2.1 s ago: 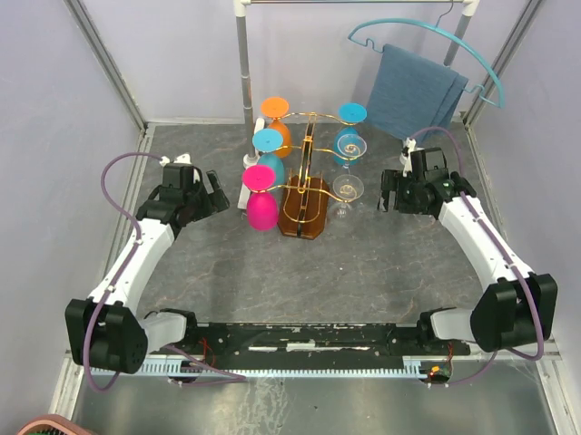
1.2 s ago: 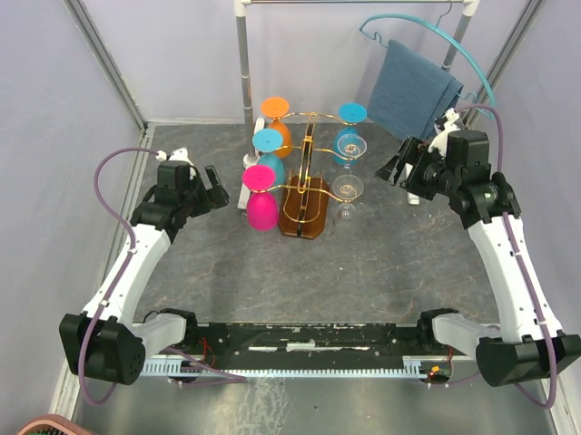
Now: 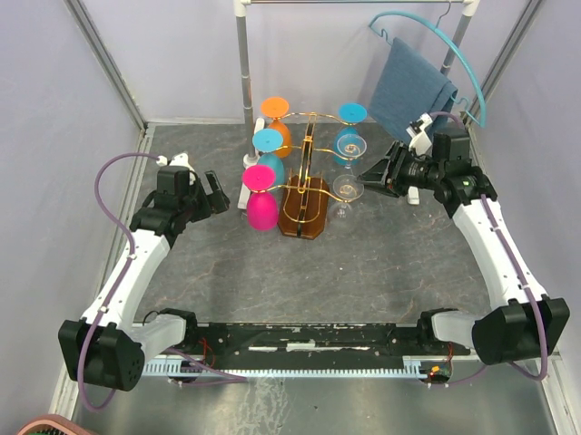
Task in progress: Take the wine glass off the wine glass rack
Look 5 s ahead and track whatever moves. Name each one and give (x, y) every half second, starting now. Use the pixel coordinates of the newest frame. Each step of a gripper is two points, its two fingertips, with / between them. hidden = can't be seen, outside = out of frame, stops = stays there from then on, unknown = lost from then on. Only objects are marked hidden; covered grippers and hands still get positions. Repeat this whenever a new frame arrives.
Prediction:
clear wine glass: (344, 203) (345, 204) (344, 201) (342, 200) (351, 203) (345, 195) (352, 186) (424, 197) (466, 213) (428, 203) (359, 186)
robot's left gripper: (199, 211)/(227, 201) (199, 211)/(227, 202) (199, 211)/(227, 201) (200, 211)/(228, 202) (200, 213)/(228, 203) (201, 215)/(229, 206) (201, 215)/(228, 205) (200, 215)/(228, 206) (200, 216)/(228, 207) (183, 191)/(210, 181) (238, 154)/(248, 136)
robot's right gripper: (357, 178)/(363, 184) (354, 181)/(355, 182) (350, 176)/(350, 176) (348, 173)/(348, 173) (359, 179)/(359, 179) (344, 179)/(344, 179) (359, 155)/(359, 155) (418, 164)/(418, 164) (460, 205)/(460, 205) (420, 161)/(420, 161) (358, 166)/(358, 166)

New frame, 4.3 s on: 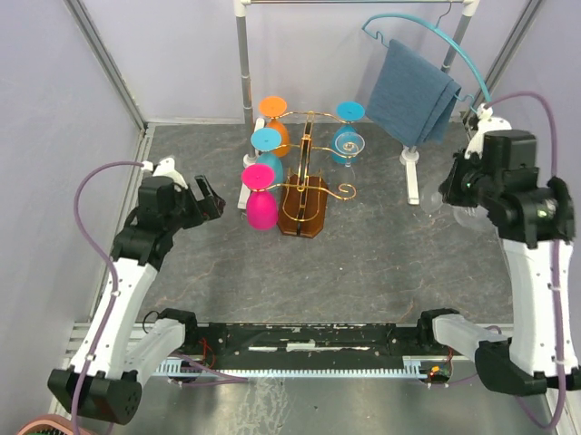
clear wine glass: (459, 211) (390, 194) (320, 176) (277, 164) (275, 165) (207, 141) hidden hidden hidden hidden hidden
robot's left gripper: (194, 211)/(223, 202) (208, 160)/(226, 149) (265, 142)/(269, 120) (278, 146)/(283, 120) (277, 147)/(281, 126) (185, 111)/(206, 96) (155, 145)/(181, 134) (151, 145)/(172, 132) (163, 149)/(183, 138) (163, 145)/(181, 134) (163, 145)/(181, 133)
robot's right gripper: (443, 186)/(443, 186) (384, 158)/(384, 158) (320, 182)/(320, 182) (289, 198)/(289, 198) (289, 205)/(287, 171) (321, 186)/(340, 136) (317, 203)/(336, 162) (324, 195)/(345, 161) (321, 188)/(341, 157) (319, 185)/(339, 156) (318, 183)/(338, 155)

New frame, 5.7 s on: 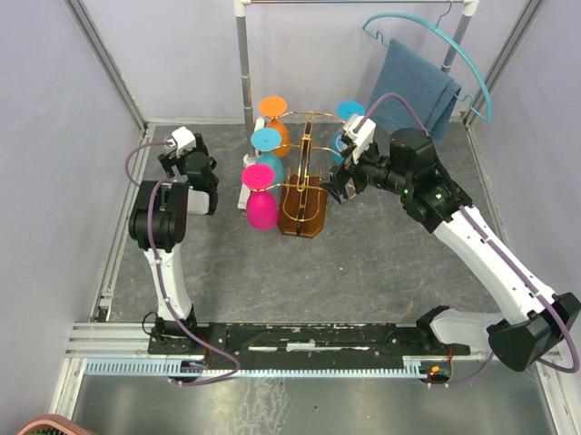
clear champagne flute: (348, 161) (348, 161) (348, 161) (348, 161) (348, 161) (350, 160) (351, 158) (350, 154) (351, 137) (375, 133) (340, 127)
robot's left gripper: (163, 155)/(186, 141) (164, 147)/(189, 131) (163, 163)/(189, 144) (175, 169)/(201, 150) (182, 180)/(208, 162) (184, 182)/(210, 165) (185, 183)/(210, 164) (184, 183)/(209, 165) (183, 183)/(209, 165) (180, 178)/(207, 160) (198, 151)/(222, 134)
robot's right gripper: (320, 182)/(340, 154) (328, 160)/(348, 144) (367, 139)/(376, 141) (358, 138)/(365, 141) (356, 141)/(358, 142) (361, 139)/(361, 139) (375, 134)/(375, 134) (356, 136)/(356, 136) (364, 116)/(364, 116) (390, 110)/(390, 110) (363, 119)/(363, 119)

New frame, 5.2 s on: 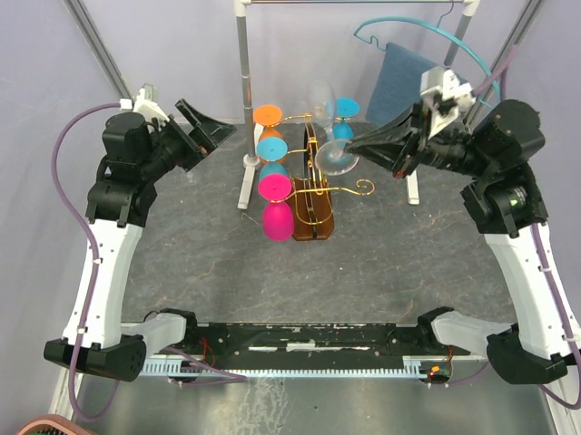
clear champagne flute: (327, 124) (294, 146) (265, 164) (269, 161) (268, 163) (232, 166) (199, 184) (190, 191) hidden hidden hidden
robot's left gripper: (214, 145)/(234, 128) (247, 142)/(252, 118) (256, 142)/(258, 113) (262, 143)/(263, 124) (263, 143)/(265, 126) (221, 145)/(234, 137) (177, 160)/(198, 155) (173, 169)/(193, 163) (169, 167)/(188, 159) (169, 165)/(186, 156) (174, 171)/(192, 162)
robot's right gripper: (347, 142)/(347, 142) (308, 181)/(308, 181) (287, 194)/(287, 194) (287, 191)/(287, 191) (289, 204)/(289, 161) (312, 180)/(328, 131) (308, 179)/(326, 135) (346, 161)/(379, 151) (367, 179)/(400, 176) stops

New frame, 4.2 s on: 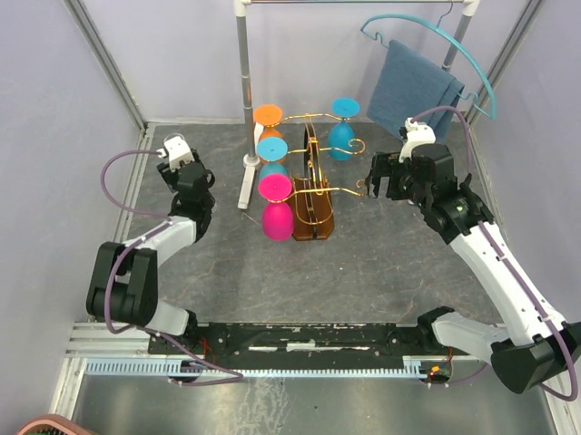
robot's left gripper: (170, 168)/(187, 159) (171, 162)/(188, 153) (173, 175)/(196, 163) (173, 180)/(199, 164) (164, 178)/(193, 159) (168, 158)/(196, 143) (193, 172)/(222, 162) stops
robot's right gripper: (368, 180)/(401, 178) (368, 179)/(400, 180) (369, 178)/(400, 179) (369, 178)/(400, 179) (374, 175)/(402, 175) (358, 132)/(374, 134) (356, 108)/(367, 113) (351, 110)/(361, 115) (350, 107)/(355, 110) (351, 100)/(351, 100) (355, 101)/(355, 101)

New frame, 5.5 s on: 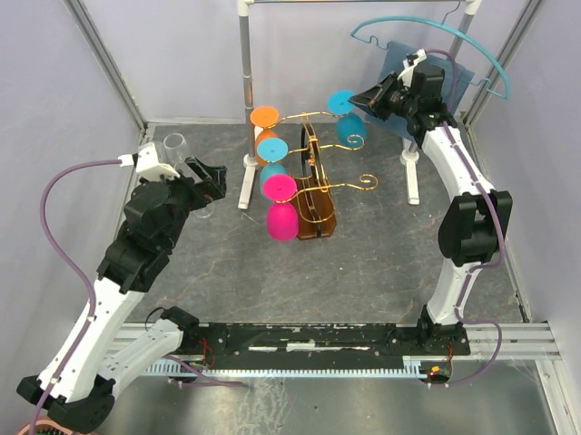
blue plastic wine glass: (348, 120) (337, 118) (328, 105) (318, 90) (314, 107) (297, 142) (360, 140) (472, 152) (510, 182) (497, 203) (485, 220)
robot's left gripper: (193, 178)/(223, 167) (192, 178)/(222, 168) (190, 179)/(220, 169) (190, 179)/(219, 168) (202, 157)/(229, 145) (240, 149)/(257, 133) (220, 150)/(237, 134) (221, 166)/(240, 151) (214, 179)/(230, 167) (212, 186)/(228, 176) (218, 195)/(235, 183)
robot's right gripper: (352, 100)/(352, 100) (341, 100)/(341, 100) (335, 85)/(335, 85) (331, 61)/(331, 61) (328, 126)/(328, 126) (311, 183)/(311, 183) (326, 186)/(326, 186) (454, 150)/(454, 150) (461, 190)/(461, 190) (457, 214)/(457, 214) (453, 222)/(453, 222)

